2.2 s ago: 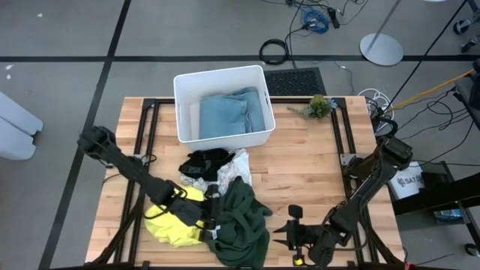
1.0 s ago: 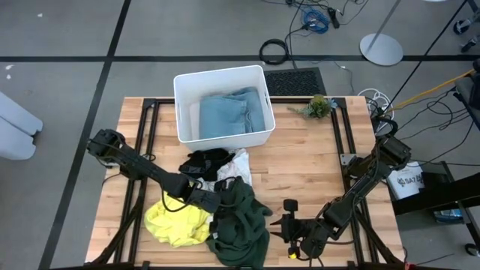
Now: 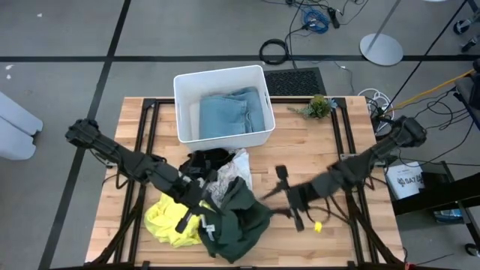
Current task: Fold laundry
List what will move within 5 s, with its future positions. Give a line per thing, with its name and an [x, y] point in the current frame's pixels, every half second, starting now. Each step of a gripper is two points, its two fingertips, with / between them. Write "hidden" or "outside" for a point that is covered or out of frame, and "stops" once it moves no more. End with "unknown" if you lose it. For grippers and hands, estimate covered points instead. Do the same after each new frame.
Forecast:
dark green polo shirt: [235, 222] [234, 224] [233, 224] [236, 223] [250, 215] [254, 214] [255, 214] [255, 214] [255, 214] [256, 214] [267, 208]
robot's left gripper: [227, 217]/[227, 217] [227, 218]/[227, 219] [225, 223]/[225, 223] [228, 211]/[227, 214] [225, 186]/[224, 199] [225, 188]/[225, 200] [229, 190]/[229, 203] [227, 196]/[226, 209] [227, 196]/[226, 209] [227, 196]/[226, 209] [230, 188]/[230, 201]
robot's right gripper: [262, 211]/[258, 200] [238, 215]/[234, 203] [231, 212]/[229, 204] [247, 194]/[247, 194] [289, 180]/[289, 180] [297, 189]/[297, 185] [277, 194]/[276, 184] [269, 192]/[268, 183] [270, 198]/[270, 190] [269, 202]/[269, 202] [281, 184]/[281, 184]

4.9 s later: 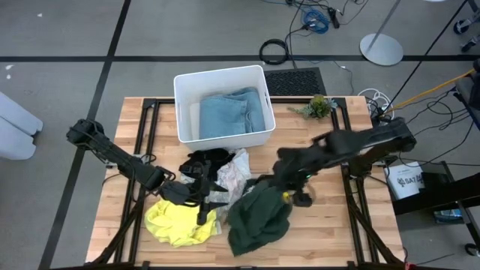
dark green polo shirt: [259, 214] [295, 184] [294, 192] [293, 195] [293, 195] [291, 197] [255, 171] [253, 142] [270, 116] [279, 122] [275, 167]
robot's left gripper: [229, 190]/[229, 203] [236, 180]/[236, 192] [249, 190]/[246, 202] [260, 193]/[256, 203] [269, 199]/[264, 209] [261, 206]/[261, 206] [210, 141]/[210, 141] [208, 104]/[208, 104] [245, 69]/[245, 69] [247, 107]/[247, 107] [239, 166]/[239, 166]
robot's right gripper: [278, 188]/[278, 188] [301, 176]/[301, 176] [307, 182]/[307, 182] [308, 187]/[308, 187] [302, 190]/[302, 190] [303, 184]/[303, 184] [301, 155]/[301, 155] [308, 98]/[308, 98] [357, 41]/[357, 41] [338, 88]/[338, 88] [329, 178]/[329, 178]

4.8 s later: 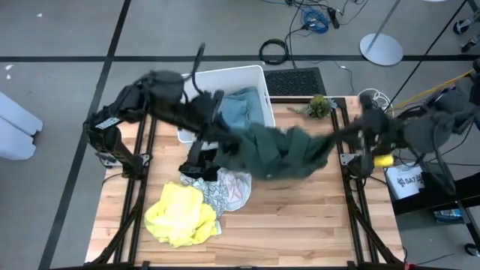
dark green polo shirt: [275, 152] [276, 188] [276, 210] [277, 203] [276, 195] [275, 192] [275, 192] [275, 191] [275, 191] [269, 200] [263, 211]
robot's left gripper: [243, 140]/[243, 140] [231, 205]/[231, 205] [220, 233]/[220, 233] [237, 207]/[237, 207] [242, 170]/[242, 170] [245, 156]/[245, 156] [242, 162]/[242, 171] [292, 212]/[290, 224] [284, 217]/[282, 226] [247, 223]/[243, 231] [252, 217]/[248, 227]
robot's right gripper: [327, 138]/[327, 138] [338, 219]/[338, 219] [351, 268]/[351, 268] [319, 229]/[319, 229] [324, 175]/[324, 175] [330, 164]/[330, 164] [328, 163]/[331, 160] [323, 168]/[329, 162] [320, 174]/[326, 169] [319, 176]/[325, 171] [318, 185]/[321, 178]

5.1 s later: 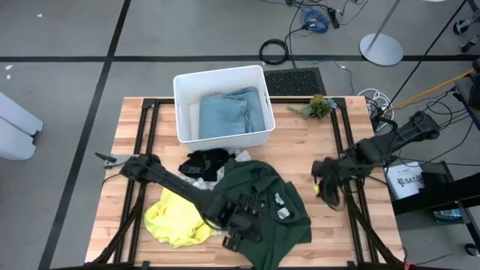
dark green polo shirt: [263, 211] [263, 211] [263, 211] [266, 211] [265, 210] [260, 206] [257, 202] stops
robot's left gripper: [250, 221]/[246, 231] [256, 235]/[251, 244] [258, 239]/[253, 249] [262, 245]/[257, 255] [279, 252]/[275, 261] [273, 244]/[270, 254] [266, 238]/[264, 249] [245, 216]/[245, 225] [233, 194]/[233, 203] [242, 214]/[240, 225] [265, 241]/[263, 251]
robot's right gripper: [317, 198]/[318, 190] [314, 243]/[310, 233] [301, 243]/[297, 235] [311, 222]/[311, 221] [306, 219]/[306, 219] [292, 209]/[292, 209] [281, 191]/[281, 191] [282, 191]/[282, 191] [297, 206]/[297, 206] stops

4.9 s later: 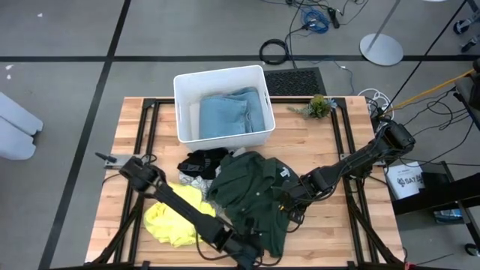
dark green polo shirt: [253, 200] [253, 200] [253, 200] [262, 191] [288, 172] [302, 159] [294, 178] [285, 216] [287, 216] [288, 212] [288, 211]
robot's left gripper: [265, 243]/[263, 253] [261, 233]/[260, 242] [260, 235]/[260, 236] [269, 208]/[269, 208] [281, 159]/[281, 159] [287, 117]/[287, 117] [277, 179]/[277, 179] [259, 240]/[259, 240] [263, 208]/[263, 208] [265, 199]/[265, 199] [258, 182]/[261, 189]
robot's right gripper: [294, 207]/[294, 207] [294, 207]/[294, 207] [291, 204]/[291, 204] [295, 184]/[295, 184] [321, 160]/[321, 160] [338, 130]/[338, 130] [324, 193]/[324, 193] [324, 266]/[324, 266] [316, 209]/[316, 209] [318, 200]/[318, 200] [317, 198]/[318, 191]

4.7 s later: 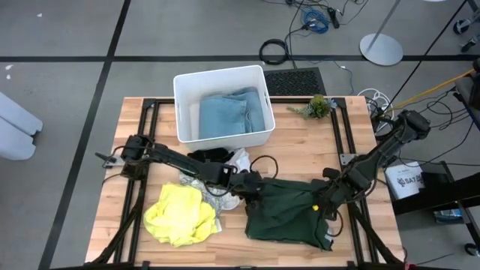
robot's left gripper: [260, 196]/[261, 198] [272, 191]/[273, 199] [275, 216]/[274, 225] [269, 207]/[269, 215] [271, 195]/[272, 203] [257, 172]/[260, 180] [241, 167]/[246, 175] [229, 167]/[234, 174] [202, 146]/[206, 154] [225, 180]/[223, 189] [222, 190]/[220, 200]
robot's right gripper: [319, 199]/[320, 199] [317, 198]/[318, 188] [306, 203]/[306, 192] [294, 208]/[294, 197] [292, 213]/[291, 201] [300, 219]/[300, 206] [297, 214]/[298, 202] [285, 205]/[284, 194] [280, 205]/[279, 195] [286, 213]/[284, 202] [283, 200]/[281, 190]

